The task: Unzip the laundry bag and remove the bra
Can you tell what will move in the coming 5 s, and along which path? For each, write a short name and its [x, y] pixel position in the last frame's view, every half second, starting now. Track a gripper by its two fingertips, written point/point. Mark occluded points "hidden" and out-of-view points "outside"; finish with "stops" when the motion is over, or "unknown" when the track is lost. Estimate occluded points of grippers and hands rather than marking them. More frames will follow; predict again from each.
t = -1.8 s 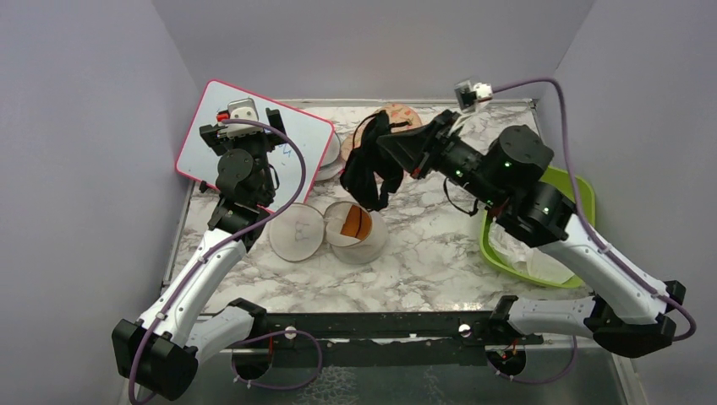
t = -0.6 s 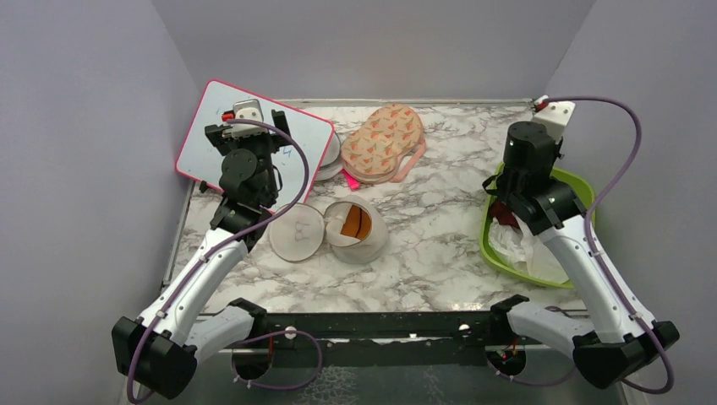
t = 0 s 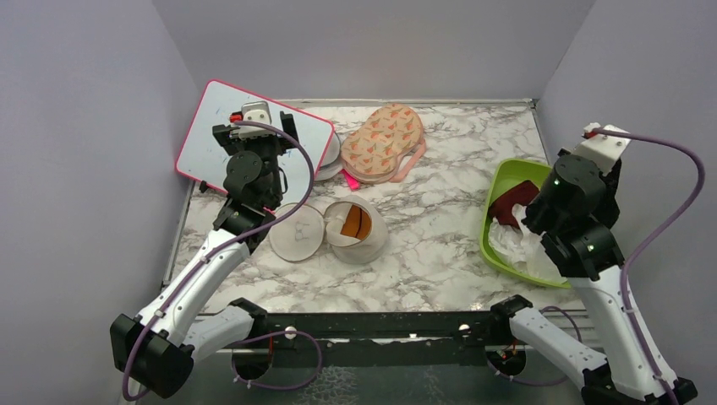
robot's left gripper: [237, 118]/[280, 111] [239, 118]/[282, 112] [241, 118]/[284, 112] [247, 118]/[291, 114] stops
robot's right gripper: [586, 162]/[588, 163] [525, 185]/[526, 185] [545, 196]/[547, 198] [554, 204]/[571, 224] [503, 150]/[532, 161] [439, 203]/[466, 199] [451, 220]/[469, 196] [459, 219]/[470, 195] [465, 213]/[471, 198] [467, 202]/[467, 201] [503, 188]/[504, 188]

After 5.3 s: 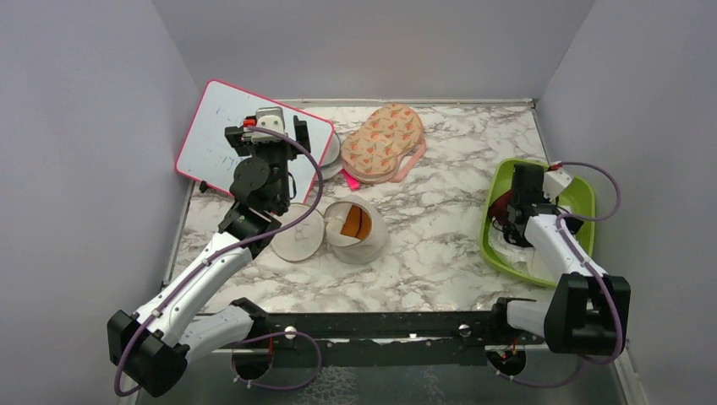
robot's left gripper: [251, 119]/[295, 115] [251, 119]/[295, 115] [251, 119]/[295, 116] [245, 118]/[288, 114] [245, 123]/[288, 118] [289, 196]/[321, 196] [324, 238]/[348, 238] [335, 241]/[342, 241] [335, 247]/[337, 247] [338, 251]/[339, 251] [339, 252]/[340, 252]
robot's right gripper: [522, 208]/[524, 210] [517, 186]/[539, 206] [464, 152]/[493, 153] [354, 208]/[366, 201] [333, 224]/[344, 221] [353, 248]/[362, 245] [353, 247]/[362, 244] [351, 249]/[363, 242] [344, 238]/[348, 226] [348, 248]/[354, 236] [343, 254]/[356, 235]

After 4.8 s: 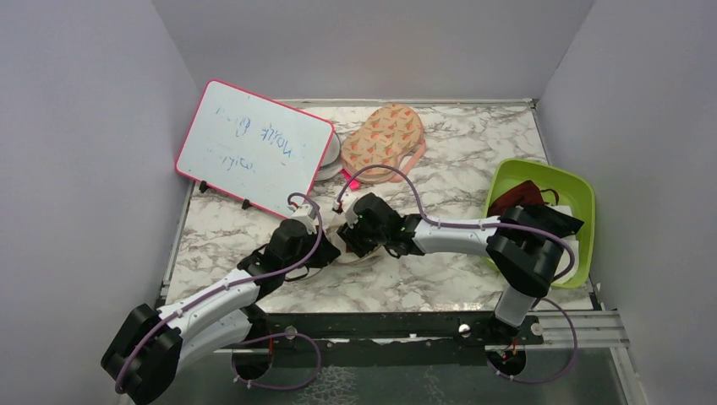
orange bra with black straps: hidden hidden hidden hidden hidden hidden [348, 244] [345, 238] [337, 228] stops
round white mesh laundry bag: [327, 241] [324, 243] [324, 244] [324, 245] [324, 245] [324, 248] [325, 252] [321, 251] stops
robot's right gripper: [348, 247]/[357, 234] [346, 247]/[356, 235] [347, 240]/[349, 239] [350, 244]/[353, 241] [347, 242]/[352, 237] [347, 241]/[348, 240] [352, 244]/[353, 243] [339, 250]/[339, 250] [325, 235]/[326, 234] [330, 215]/[331, 215] [332, 219]/[333, 219]

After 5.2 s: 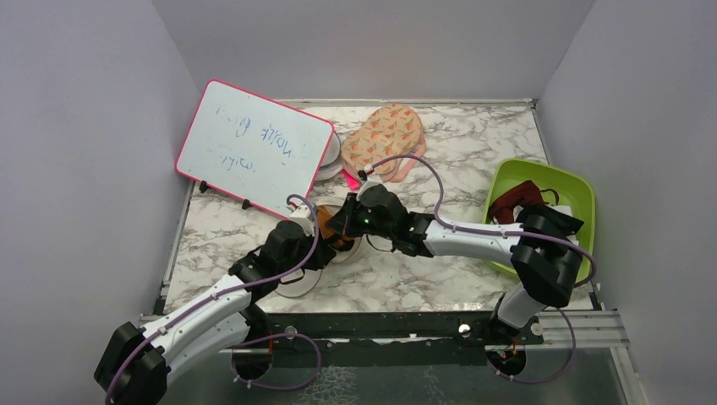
orange bra with black straps: [335, 228] [346, 235] [338, 224] [384, 179] [432, 178] [449, 181] [489, 168] [566, 172] [541, 199] [536, 205] [536, 205]
round white mesh laundry bag: [314, 254] [320, 249] [328, 248] stops
robot's left gripper: [334, 252]/[336, 252] [328, 250]/[330, 250] [332, 251]/[334, 252] [329, 243]/[342, 246] [317, 221]/[346, 228] [318, 117]/[358, 131] [310, 128]/[350, 141] [298, 128]/[341, 138] [298, 128]/[342, 139] [290, 128]/[335, 137] [290, 128]/[335, 137]
robot's right gripper: [327, 224]/[328, 224] [348, 233]/[349, 233] [339, 216]/[339, 216] [389, 177]/[390, 176] [430, 173]/[432, 173] [441, 180]/[443, 179] [480, 160]/[482, 160] [557, 161]/[559, 162] [532, 204]/[534, 205] [521, 208]/[528, 213] [524, 161]/[555, 184]

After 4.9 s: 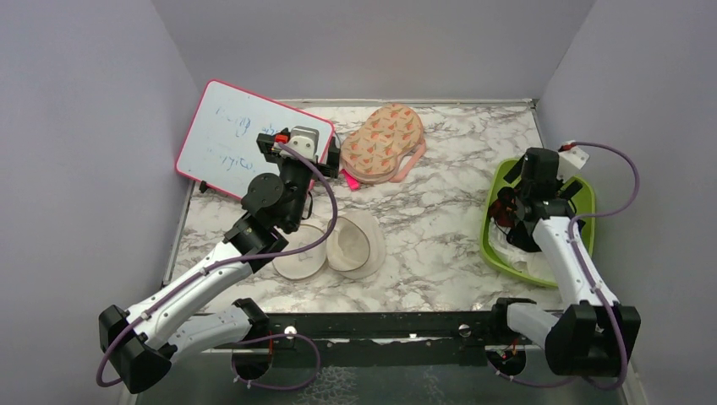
round white mesh laundry bag: [329, 246] [329, 246] [329, 246] [336, 245] [372, 237] [390, 231] [394, 228] [394, 228] [394, 228] [395, 228] [396, 237]
robot's left gripper: [289, 127]/[334, 137] [293, 129]/[337, 138] [299, 131]/[342, 142] [301, 133]/[343, 143] [302, 134]/[344, 144] [328, 143]/[367, 154] [337, 175]/[373, 183] [326, 224]/[357, 229] [335, 228]/[356, 235] [336, 231]/[351, 237] [344, 233]/[347, 234]
robot's right gripper: [523, 174]/[551, 197] [455, 154]/[481, 154] [352, 223]/[369, 210] [358, 244]/[379, 231] [409, 221]/[416, 219] [429, 212]/[444, 207] [421, 196]/[453, 186] [421, 207]/[453, 194] [421, 208]/[453, 194] [420, 211]/[451, 197] [418, 214]/[449, 199]

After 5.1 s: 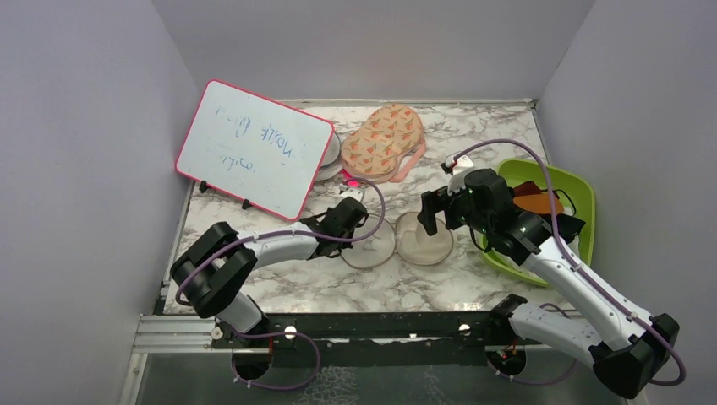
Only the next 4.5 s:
round white mesh laundry bag: [397, 239] [392, 228] [391, 217] [382, 216] [388, 218] [398, 224] [400, 226] [394, 224] stops
robot's left gripper: [343, 234]/[345, 234] [344, 215]/[346, 216] [352, 189]/[354, 189] [343, 180]/[345, 181] [388, 211]/[390, 212] [416, 224]/[417, 225] [420, 245]/[423, 248] [404, 228]/[428, 247] [317, 161]/[349, 166] [183, 108]/[238, 107]
robot's right gripper: [419, 216]/[450, 201] [420, 217]/[450, 202] [419, 216]/[449, 201] [414, 223]/[444, 211] [457, 196]/[491, 190] [502, 197]/[537, 187] [507, 204]/[542, 193] [496, 201]/[532, 191] [470, 194]/[506, 186] [484, 169]/[526, 159]

